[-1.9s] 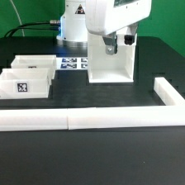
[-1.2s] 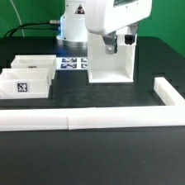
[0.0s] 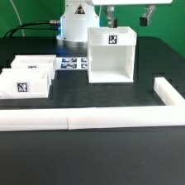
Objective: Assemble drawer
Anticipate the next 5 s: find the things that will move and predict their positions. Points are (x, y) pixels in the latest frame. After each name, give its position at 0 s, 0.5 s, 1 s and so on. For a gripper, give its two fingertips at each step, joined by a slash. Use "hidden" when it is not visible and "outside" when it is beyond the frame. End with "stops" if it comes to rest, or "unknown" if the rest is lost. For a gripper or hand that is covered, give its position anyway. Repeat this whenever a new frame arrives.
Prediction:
white drawer housing: (112, 54) (112, 54) (112, 54) (112, 54) (112, 54) (113, 54) (114, 55) (117, 63) (119, 72) (120, 77) (119, 76)
gripper: (115, 29)/(140, 27) (118, 27)/(144, 25) (118, 25)/(145, 24) (121, 36)/(146, 34) (124, 38)/(145, 37) (133, 38)/(135, 38) (133, 38)/(135, 38) (138, 43)/(139, 43) (143, 52)/(145, 52) (144, 56)/(145, 56) (146, 55)/(148, 55)

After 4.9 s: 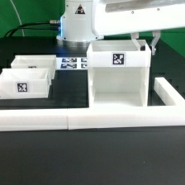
white drawer housing: (119, 76) (119, 74) (128, 71) (136, 70) (139, 70) (145, 76) (148, 79) stops
gripper: (145, 55)/(147, 55) (147, 55)/(148, 55) (150, 54)/(152, 54) (150, 56)/(151, 56) (152, 57)/(153, 57) (158, 63)/(159, 64) (163, 68)/(164, 69) (160, 66)/(168, 71) (158, 64)/(173, 72) (150, 46)/(174, 49) (140, 45)/(171, 47)

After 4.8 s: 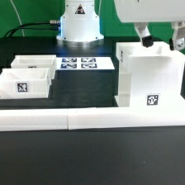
gripper: (149, 46)/(175, 49) (130, 43)/(165, 41) (115, 39)/(151, 34) (71, 35)/(104, 30) (71, 36)/(103, 32) (58, 49)/(88, 47) (46, 61)/(75, 58) (42, 62)/(71, 59) (33, 71)/(62, 67) (32, 82)/(60, 79) (33, 85)/(60, 82)

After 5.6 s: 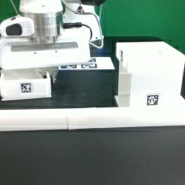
white drawer with knob: (26, 84) (37, 79) (47, 75) (51, 78) (57, 81) (65, 84) (70, 87) (75, 89) (77, 92) (80, 93) (82, 94)
gripper: (45, 84)/(48, 83) (47, 83)/(49, 83) (66, 75)/(68, 75) (67, 75)/(68, 75) (69, 79)/(70, 78) (67, 79)/(68, 79) (66, 81)/(66, 80) (70, 83)/(70, 82) (68, 86)/(68, 85) (67, 87)/(67, 86) (70, 88)/(71, 88)

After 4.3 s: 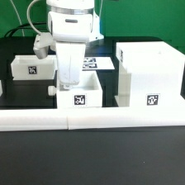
white drawer with knob: (79, 93) (81, 94) (83, 95) (86, 95) (92, 96) (95, 96) (98, 95) (100, 95) (103, 95) (105, 96) (105, 96)
gripper: (67, 86)/(67, 85) (72, 88)/(72, 87) (75, 89)/(75, 88) (77, 90)/(78, 90) (82, 91)/(82, 90) (86, 90)/(86, 90) (89, 90)/(89, 89) (89, 91)/(89, 90) (92, 91)/(92, 90) (93, 91)/(93, 91) (94, 91)/(94, 91)

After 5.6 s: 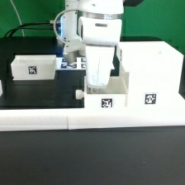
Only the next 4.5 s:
white drawer with knob: (106, 96) (107, 96) (111, 96) (110, 97) (110, 98) (110, 98) (110, 98) (110, 98) (114, 97) (116, 97)
gripper: (94, 91)/(94, 91) (96, 91)/(96, 91) (98, 91)/(98, 91) (98, 91)/(98, 91) (99, 95)/(98, 85) (97, 75)/(97, 64) (86, 72)/(87, 61) (61, 84)/(62, 72) (74, 97)/(73, 84) (80, 100)/(83, 86)

